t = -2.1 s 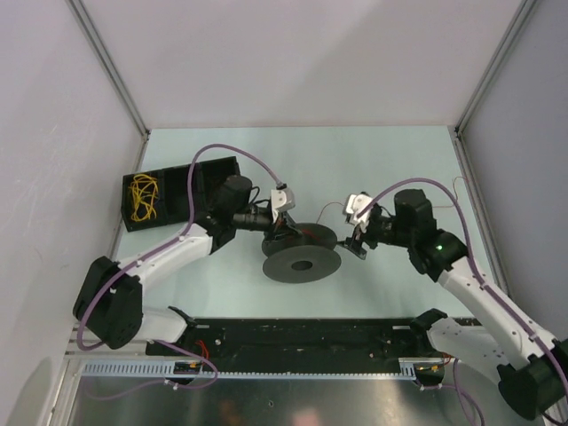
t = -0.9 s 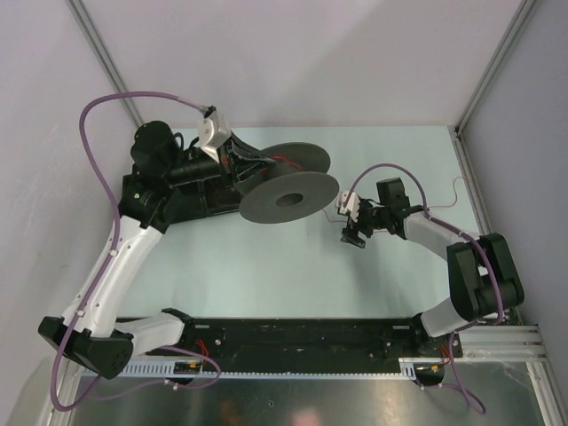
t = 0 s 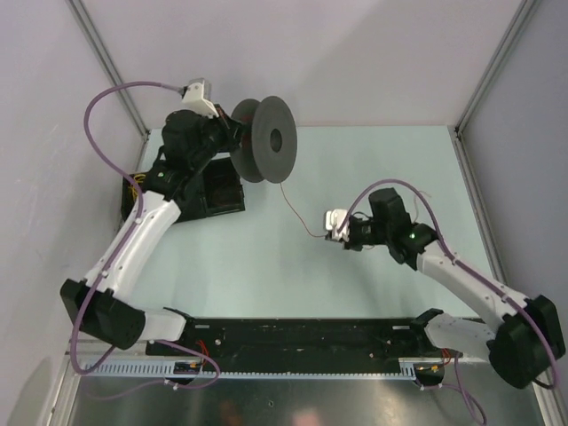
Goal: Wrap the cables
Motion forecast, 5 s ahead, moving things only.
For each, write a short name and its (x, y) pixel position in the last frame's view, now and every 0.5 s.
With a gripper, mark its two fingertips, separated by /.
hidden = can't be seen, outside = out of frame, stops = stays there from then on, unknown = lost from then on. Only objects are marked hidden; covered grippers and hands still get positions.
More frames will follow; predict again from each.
dark grey spool: (264, 139) (278, 192) (288, 213) (282, 175) (282, 159) (282, 155) (283, 158) (279, 146) (269, 135) (270, 170) (288, 204)
thin red cable: (316, 235) (311, 197) (330, 173) (338, 173) (313, 172) (306, 172) (307, 175) (309, 171) (293, 176) (286, 187) (302, 190)
robot's left gripper: (244, 124)/(244, 124) (265, 171)/(265, 171) (279, 193)/(279, 193) (269, 156)/(269, 156) (264, 130)/(264, 130) (263, 130)/(263, 130) (265, 133)/(265, 133) (267, 130)/(267, 130) (244, 111)/(244, 111) (253, 148)/(253, 148) (282, 192)/(282, 192)
robot's right gripper: (326, 237)/(326, 237) (306, 197)/(306, 197) (345, 150)/(345, 150) (354, 172)/(367, 153) (350, 204)/(363, 181) (344, 226)/(352, 203) (329, 240)/(330, 213) (323, 225)/(323, 225) (311, 251)/(311, 251) (299, 226)/(299, 226) (343, 128)/(343, 128)

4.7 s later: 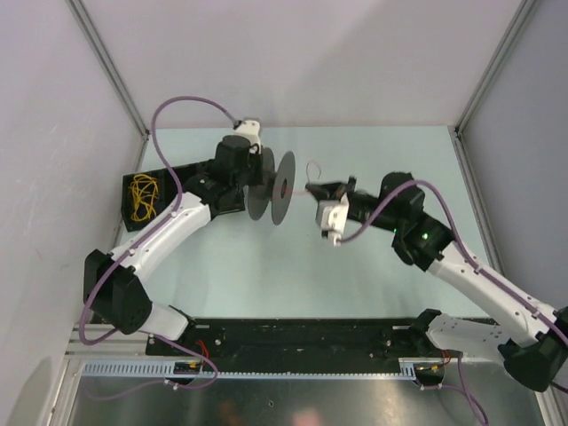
dark grey spool: (272, 185) (294, 213) (295, 189) (297, 187) (295, 185) (288, 180) (285, 174) (281, 160) (276, 154) (289, 193) (293, 185)
thin red cable: (286, 191) (309, 190) (305, 177) (299, 196) (300, 189) (296, 182) (293, 177) (288, 167) (278, 160) (291, 184) (298, 175)
robot's left gripper: (262, 167)/(262, 167) (289, 191)/(289, 191) (287, 164)/(287, 164) (288, 164)/(288, 164) (282, 164)/(282, 164) (272, 161)/(272, 161) (269, 162)/(269, 162) (258, 134)/(258, 134) (258, 134)/(258, 134) (285, 175)/(285, 175) (289, 165)/(289, 165)
robot's right gripper: (306, 185)/(306, 185) (359, 129)/(359, 129) (360, 171)/(362, 167) (363, 198)/(375, 175) (363, 215)/(379, 199) (337, 221)/(355, 213) (332, 210)/(344, 208) (328, 219)/(328, 219) (302, 211)/(302, 211) (321, 149)/(321, 149) (340, 171)/(340, 171)

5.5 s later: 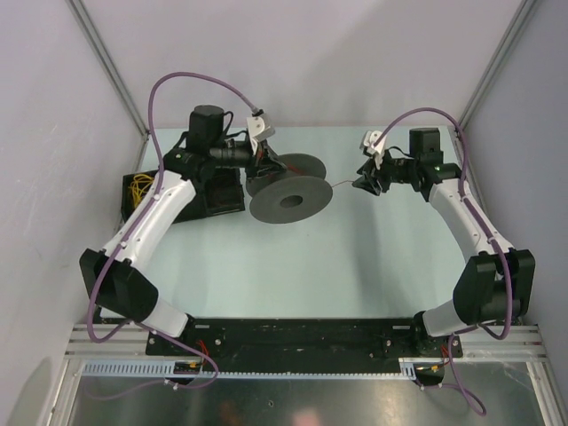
dark grey spool: (289, 188) (293, 179) (294, 173) (294, 173) (295, 175) (297, 168) (301, 151) (304, 130) (313, 130) (318, 136) (324, 145)
thin red cable: (296, 178) (296, 171) (297, 166) (298, 166) (298, 168) (301, 163) (304, 149) (306, 133) (313, 134) (318, 139) (324, 148)
robot's left gripper: (287, 167)/(287, 167) (289, 157)/(289, 157) (291, 150)/(291, 150) (293, 151)/(293, 151) (294, 155)/(294, 155) (294, 155)/(294, 155) (294, 125)/(294, 125) (284, 108)/(284, 108) (292, 122)/(292, 122) (296, 132)/(296, 132) (306, 143)/(306, 143)
robot's right gripper: (353, 184)/(357, 173) (353, 199)/(360, 179) (359, 188)/(367, 176) (355, 168)/(362, 165) (341, 174)/(349, 172) (338, 180)/(339, 180) (343, 177)/(343, 177) (321, 168)/(321, 168) (304, 154)/(304, 154) (304, 149)/(304, 149) (312, 163)/(312, 163)

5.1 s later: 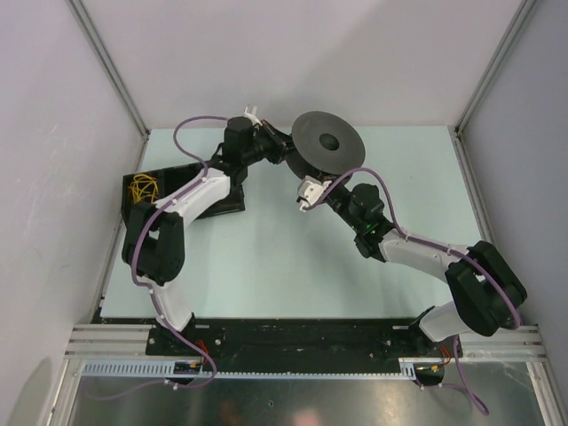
dark grey spool: (325, 146) (324, 158) (326, 152) (325, 150) (327, 147) (332, 146) (334, 145) (327, 141) (314, 138) (309, 139) (308, 141)
thin red cable: (325, 149) (324, 161) (326, 155) (325, 152) (327, 150) (332, 148) (334, 147) (327, 144) (314, 141) (309, 142) (307, 144)
robot's left gripper: (306, 144)/(306, 144) (305, 152)/(305, 152) (306, 145)/(306, 145) (304, 143)/(304, 143) (303, 142)/(303, 142) (311, 140)/(311, 140) (317, 144)/(317, 144) (319, 155)/(320, 153) (312, 166)/(317, 157) (303, 168)/(311, 155) (297, 167)/(308, 156)
robot's right gripper: (312, 164)/(312, 164) (312, 175)/(312, 175) (313, 171)/(313, 171) (312, 170)/(312, 170) (312, 170)/(312, 170) (321, 165)/(321, 165) (329, 161)/(329, 161) (329, 155)/(329, 155) (324, 142)/(324, 142) (326, 145)/(326, 145) (327, 152)/(328, 150)

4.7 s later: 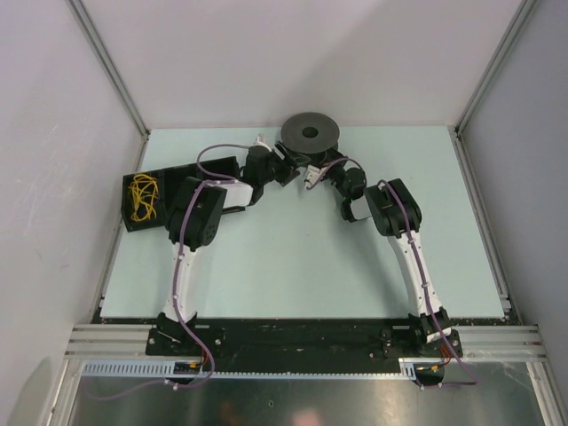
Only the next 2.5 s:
robot's left gripper: (300, 172)/(309, 159) (294, 158)/(308, 148) (279, 147)/(298, 142) (238, 124)/(264, 129) (190, 113)/(218, 119) (214, 163)/(242, 171)
robot's right gripper: (327, 146)/(327, 146) (328, 158)/(330, 152) (332, 175)/(338, 163) (348, 174)/(363, 154) (387, 157)/(418, 140) (385, 202)/(413, 196)

